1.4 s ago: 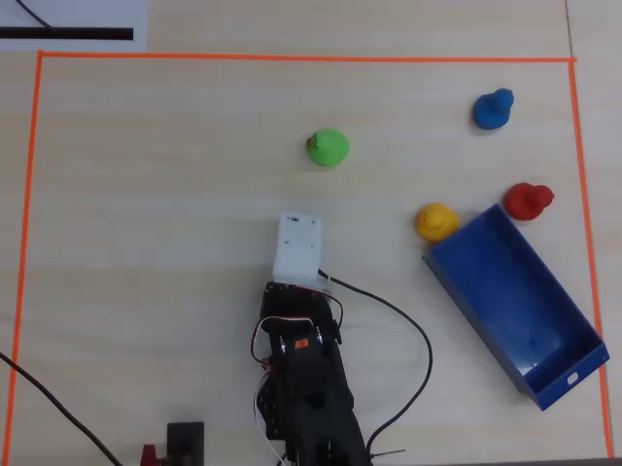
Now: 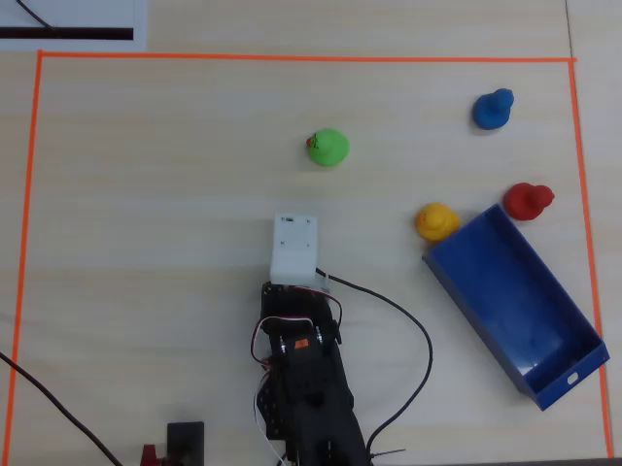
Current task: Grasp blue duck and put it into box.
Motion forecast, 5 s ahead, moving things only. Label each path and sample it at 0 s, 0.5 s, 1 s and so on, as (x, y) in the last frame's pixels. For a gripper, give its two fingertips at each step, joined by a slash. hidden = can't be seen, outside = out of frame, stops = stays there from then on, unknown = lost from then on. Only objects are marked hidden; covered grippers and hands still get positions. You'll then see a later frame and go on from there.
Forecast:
blue rubber duck: (493, 109) (493, 109) (493, 109) (493, 109) (493, 109) (493, 109) (493, 109) (493, 109) hidden (520, 116) hidden
gripper: (288, 289)/(278, 288) (319, 247)/(292, 237) (477, 126)/(441, 89) (550, 99)/(519, 57) (562, 96)/(533, 56) (534, 110)/(502, 76) (523, 111)/(489, 81) (525, 106)/(492, 76) (517, 110)/(508, 103) (533, 108)/(530, 103) (604, 218)/(601, 211)

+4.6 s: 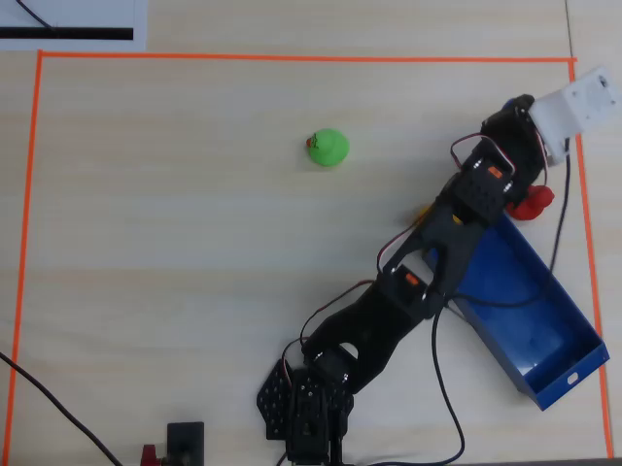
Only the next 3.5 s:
blue rubber duck: (520, 116) hidden hidden hidden (497, 294) stops
gripper: (540, 119)/(537, 113) (608, 248)/(605, 241) (531, 314)/(529, 308) (541, 285)/(526, 250) (431, 176)/(402, 147) (300, 236)/(272, 225) (295, 287)/(293, 286) (295, 288)/(289, 287)

